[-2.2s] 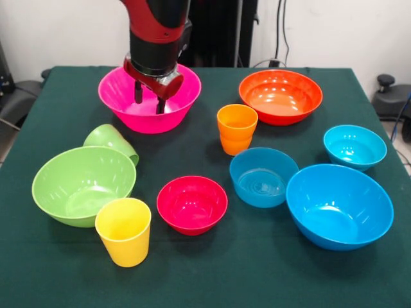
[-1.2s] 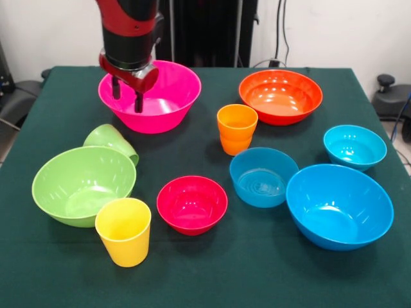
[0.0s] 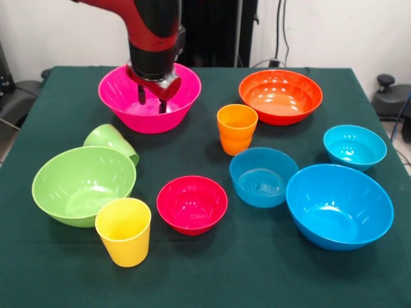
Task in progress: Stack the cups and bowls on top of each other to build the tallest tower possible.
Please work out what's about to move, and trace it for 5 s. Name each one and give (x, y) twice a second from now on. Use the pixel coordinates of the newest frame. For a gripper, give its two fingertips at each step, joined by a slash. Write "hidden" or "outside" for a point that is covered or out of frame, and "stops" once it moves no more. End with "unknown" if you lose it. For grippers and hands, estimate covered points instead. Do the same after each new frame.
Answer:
large pink bowl: (150, 97) (158, 103) (169, 111) (173, 114) stops
gripper: (155, 112)/(140, 103) (174, 127)/(159, 118) (184, 140)/(168, 129) (194, 146)/(179, 135) (195, 147)/(179, 136) (187, 145)/(172, 134) (155, 126)/(141, 114) (112, 95)/(100, 82) (105, 89)/(93, 76) (108, 86)/(96, 73) (115, 85)/(102, 72)

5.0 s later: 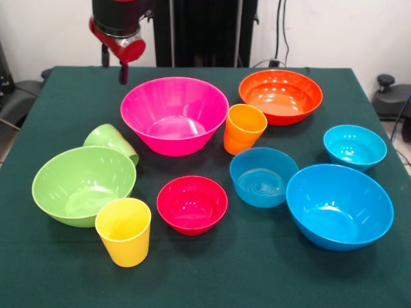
large pink bowl: (175, 116) (175, 116) (175, 116) (175, 116) (175, 116) (175, 116) (175, 116) (175, 116) (175, 116) (168, 114) (165, 111)
gripper: (122, 83)/(110, 71) (150, 81)/(137, 69) (181, 84)/(167, 72) (218, 85)/(205, 72) (241, 90)/(230, 77) (235, 104)/(225, 90) (233, 108)/(223, 93) (232, 108)/(223, 93) (232, 110)/(222, 96) (224, 113)/(215, 98) (223, 119)/(214, 104)

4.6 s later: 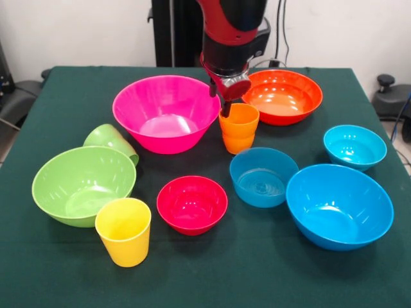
gripper: (223, 114)/(214, 99) (223, 120)/(214, 105) (220, 124)/(211, 109) (220, 125)/(210, 110) (220, 126)/(210, 111) (222, 122)/(213, 107) (214, 109)/(206, 94) (208, 104)/(201, 88) (214, 104)/(208, 89) (226, 99)/(219, 83) (261, 94)/(257, 78)

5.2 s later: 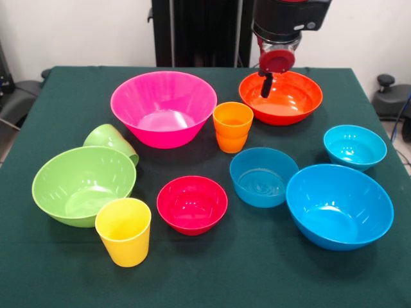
gripper: (262, 93)/(260, 78) (232, 94)/(233, 78) (218, 90)/(220, 75) (218, 90)/(221, 74) (218, 86)/(218, 70) (216, 84)/(216, 69) (213, 84)/(212, 68) (204, 78)/(205, 63) (205, 76)/(206, 61) (214, 90)/(214, 74) (217, 103)/(216, 87)

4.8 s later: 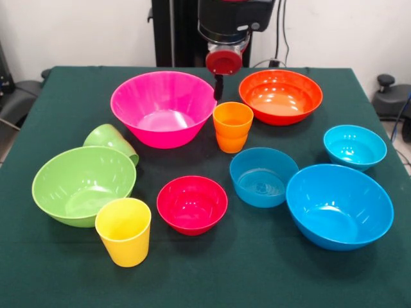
gripper: (216, 96)/(216, 80) (218, 108)/(217, 92) (221, 109)/(220, 92) (231, 112)/(228, 96) (236, 115)/(233, 98) (234, 118)/(229, 102) (219, 125)/(214, 108) (210, 125)/(206, 108) (210, 124)/(205, 108) (228, 106)/(222, 88) (231, 94)/(225, 77)

